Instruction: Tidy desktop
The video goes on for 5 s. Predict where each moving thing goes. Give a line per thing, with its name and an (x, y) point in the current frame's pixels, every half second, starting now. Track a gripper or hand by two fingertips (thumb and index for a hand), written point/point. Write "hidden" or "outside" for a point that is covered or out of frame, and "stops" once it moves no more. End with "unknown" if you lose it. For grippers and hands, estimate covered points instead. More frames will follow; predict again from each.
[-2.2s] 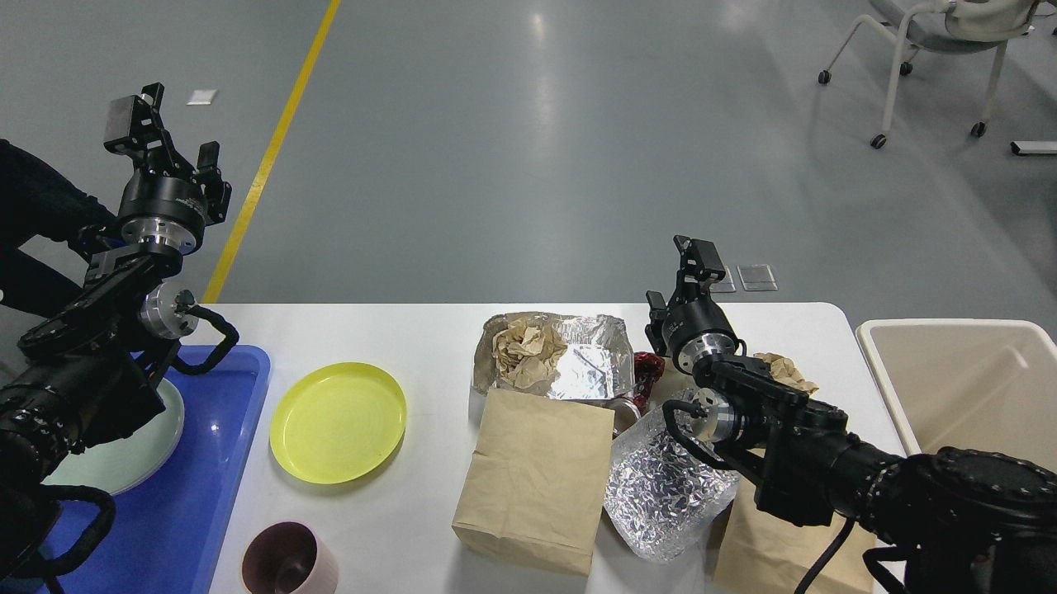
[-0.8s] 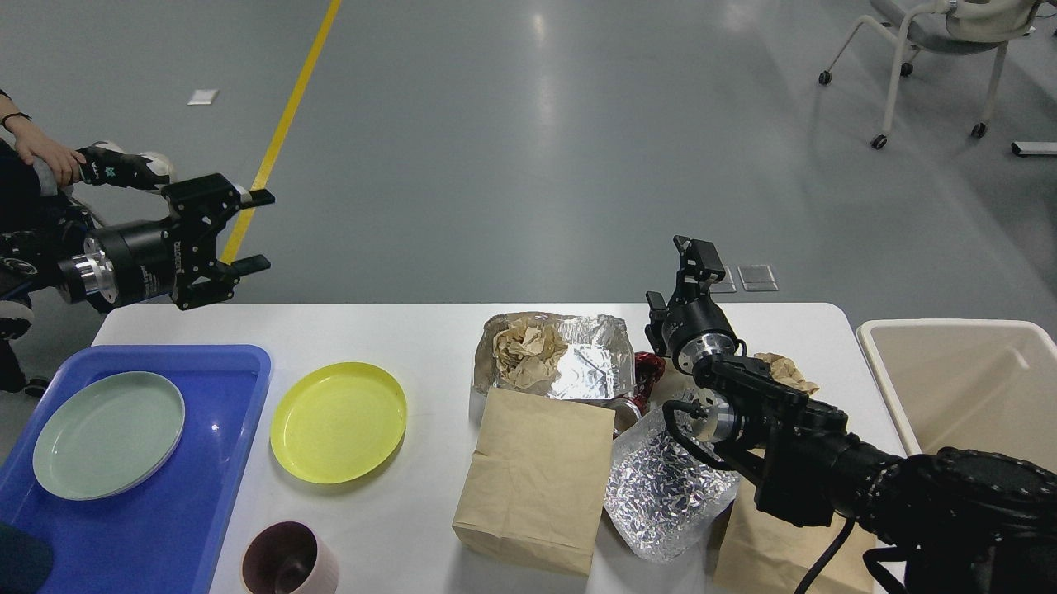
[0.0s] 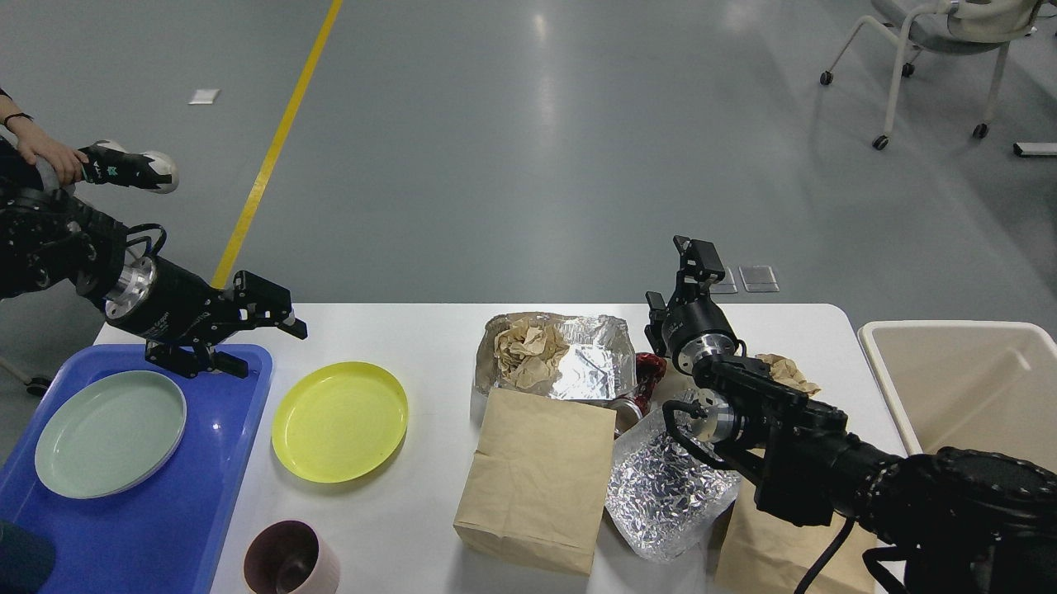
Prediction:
pink mug: (291, 564) (291, 564) (291, 564) (291, 564) (291, 564) (293, 566) (308, 562) (343, 511) (286, 460) (137, 483) (126, 511)
robot's left gripper: (303, 330)/(250, 366) (311, 396)/(244, 403) (244, 456)/(170, 442) (275, 505)/(204, 486) (280, 538)/(211, 518) (278, 550)/(246, 540) (280, 552)/(266, 548) (322, 506)/(322, 506) (240, 415)/(240, 415) (90, 474)/(90, 474) (64, 507)/(63, 507)

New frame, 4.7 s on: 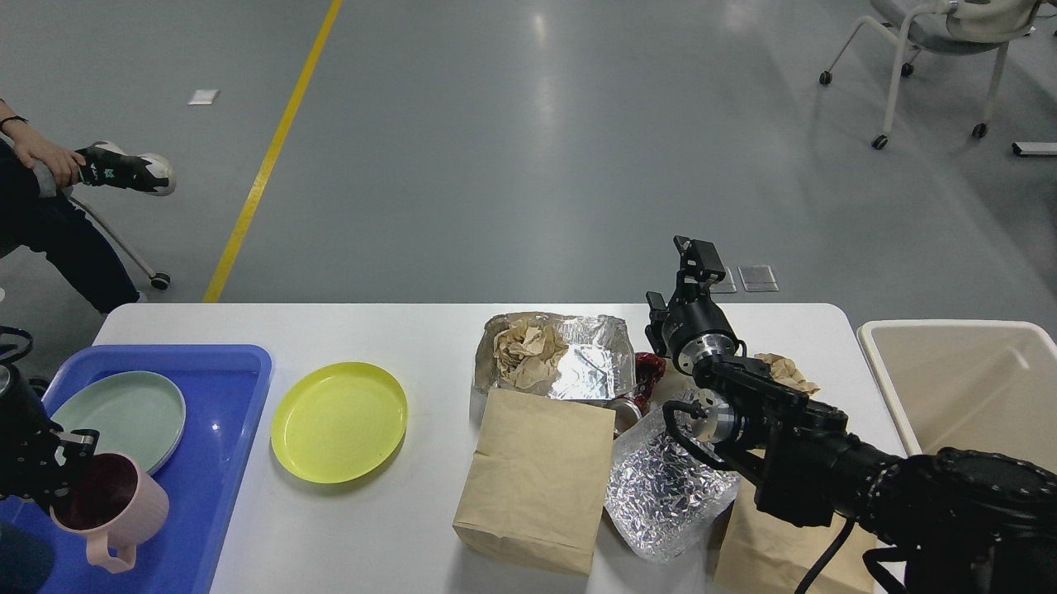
pink mug: (112, 507) (136, 514) (136, 526) (132, 535) stops
seated person's hand: (84, 160)/(76, 182) (86, 160)/(77, 180) (86, 160)/(78, 180) (86, 160)/(77, 180) (85, 160)/(77, 181) (84, 160)/(76, 182) (86, 159)/(77, 180) (112, 158)/(103, 181) (141, 161)/(133, 184) (136, 159)/(128, 182) (114, 165)/(103, 190)
robot's left gripper: (62, 501)/(62, 501) (89, 514)/(87, 514) (112, 528)/(63, 538) (125, 519)/(39, 535) (141, 430)/(57, 436) (282, 411)/(215, 414) (292, 453)/(226, 446) (307, 442)/(243, 433) (316, 442)/(251, 446) (327, 446)/(263, 440) (397, 429)/(339, 416)

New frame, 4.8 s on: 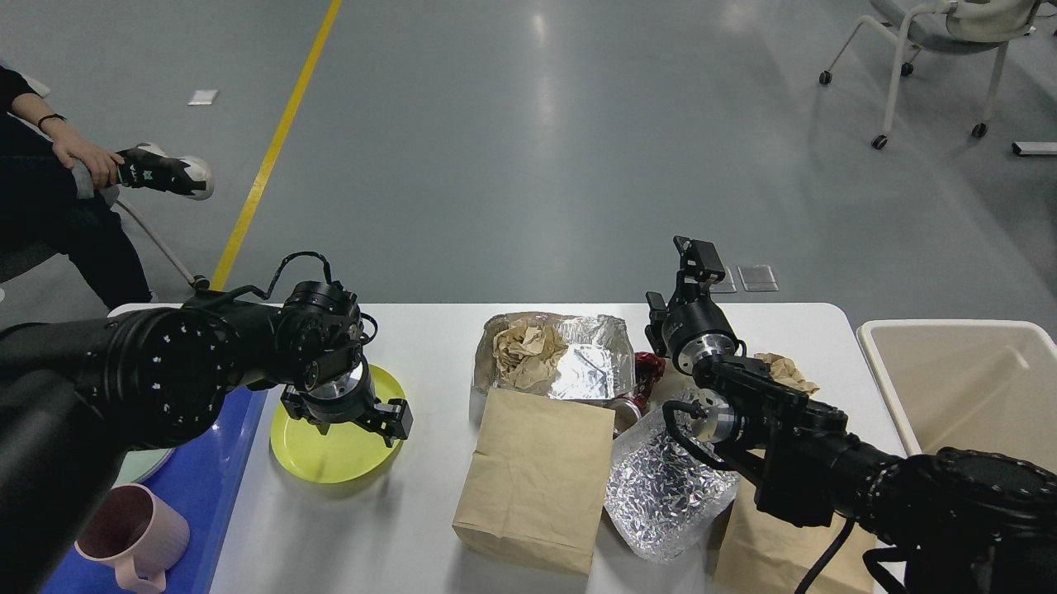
yellow plate: (339, 422) (339, 422) (339, 422) (339, 422) (333, 440) (325, 448) (323, 406) (318, 366) (211, 397) (134, 420) (109, 427)
seated person's hand: (124, 160)/(114, 185) (96, 175)/(84, 199) (79, 179)/(67, 203) (74, 166)/(64, 191) (70, 155)/(60, 178) (77, 154)/(67, 177) (96, 161)/(86, 184) (117, 167)/(107, 190) (153, 169)/(144, 192) (172, 172)/(164, 195) (173, 175)/(164, 198)
robot's left gripper: (380, 439)/(320, 428) (412, 429)/(356, 416) (411, 439)/(364, 429) (408, 448)/(365, 439) (397, 452)/(385, 450) (397, 459)/(396, 459) (404, 404)/(404, 404) (378, 364)/(378, 364) (293, 378)/(293, 378) (200, 408)/(200, 408) (184, 402)/(184, 402)

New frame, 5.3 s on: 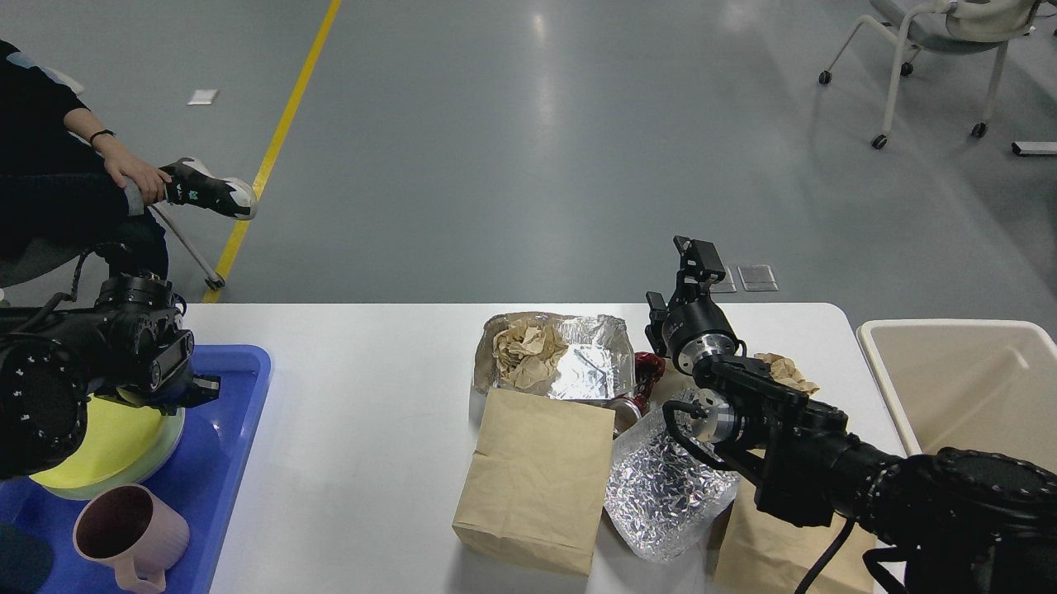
seated person's hand: (170, 177)/(162, 200) (172, 177)/(164, 200) (172, 176)/(164, 200) (176, 175)/(166, 198) (170, 173)/(160, 196) (164, 162)/(154, 185) (137, 152)/(126, 172) (115, 162)/(103, 186) (91, 176)/(80, 201) (98, 176)/(87, 199) (126, 166)/(116, 190)
robot's left gripper: (166, 403)/(166, 403) (159, 393)/(144, 393) (201, 384)/(132, 388) (26, 200)/outside (27, 112)/outside (102, 127)/(125, 196) (152, 144)/(212, 192) (142, 200)/(201, 242) (165, 187)/(223, 230) (199, 234)/(254, 273) (162, 209)/(227, 241)

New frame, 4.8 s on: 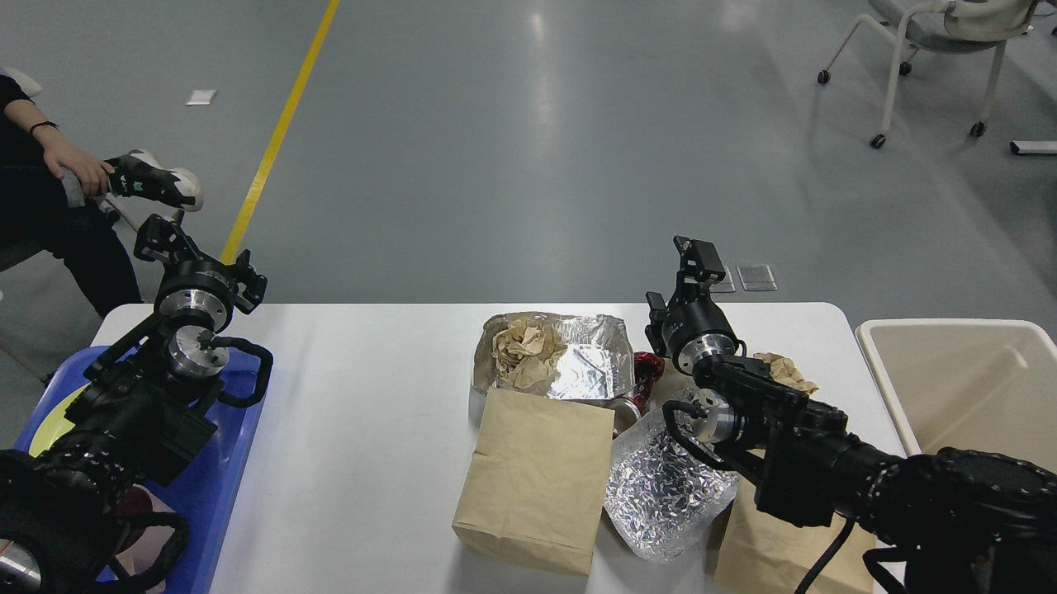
seated person's hand: (114, 170)/(104, 193) (141, 162)/(131, 185) (122, 172)/(111, 197) (85, 189)/(72, 215) (71, 195)/(59, 220) (98, 181)/(87, 205) (150, 158)/(141, 180) (173, 151)/(164, 174) (140, 174)/(130, 198) (113, 194)/(101, 219) (93, 211)/(80, 237)
robot's left gripper: (192, 223)/(249, 261) (154, 218)/(222, 247) (141, 219)/(210, 245) stops
robot's right gripper: (682, 238)/(658, 289) (682, 238)/(658, 289) (683, 238)/(658, 289) (682, 238)/(658, 289) (682, 238)/(658, 289) (683, 223)/(658, 275) (735, 161)/(700, 213) (783, 132)/(739, 184) (804, 155)/(762, 205) (790, 87)/(766, 147) (710, 172)/(748, 211)

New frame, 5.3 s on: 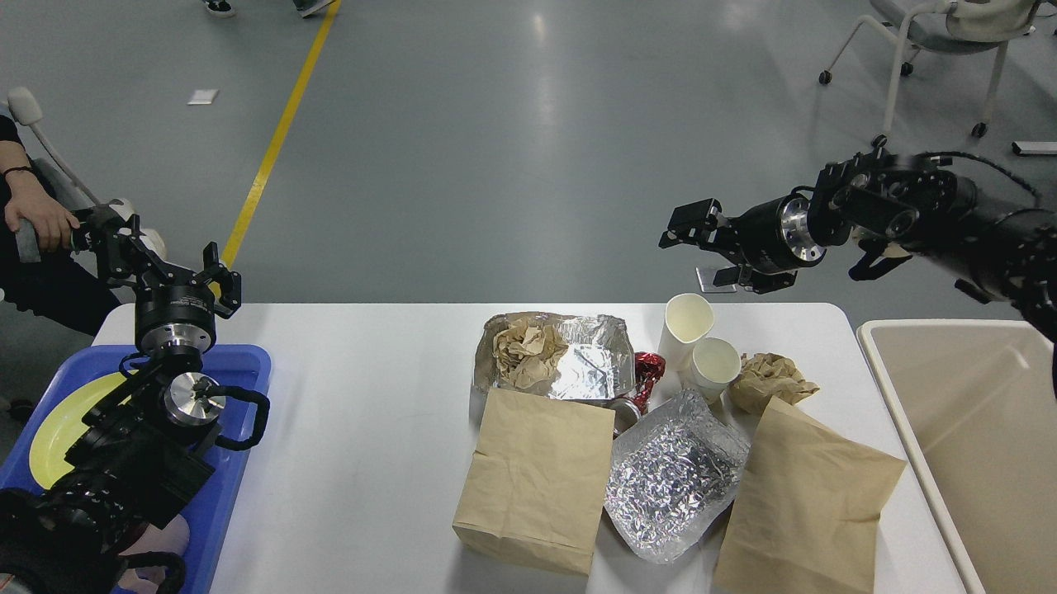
white paper cup: (684, 332) (684, 332) (684, 332) (684, 332) (682, 326) (671, 294) (765, 240) (901, 320) (1005, 420) hidden hidden
seated person's hand: (79, 223)/(66, 249) (115, 193)/(104, 218) (140, 175)/(130, 200) (137, 178)/(126, 203) (128, 179)/(117, 204) (124, 175)/(114, 200) (116, 179)/(104, 203) (104, 189)/(91, 213) (90, 201)/(76, 226) (80, 212)/(67, 237) (81, 213)/(68, 238)
robot's right gripper: (664, 238)/(714, 272) (703, 246)/(766, 268) (724, 281)/(781, 299) (698, 305)/(735, 314) (705, 313)/(705, 313) (700, 295)/(700, 295) (784, 91)/(784, 91) (928, 168)/(928, 168) (1035, 381)/outside (1037, 391)/outside (838, 258)/(900, 285)

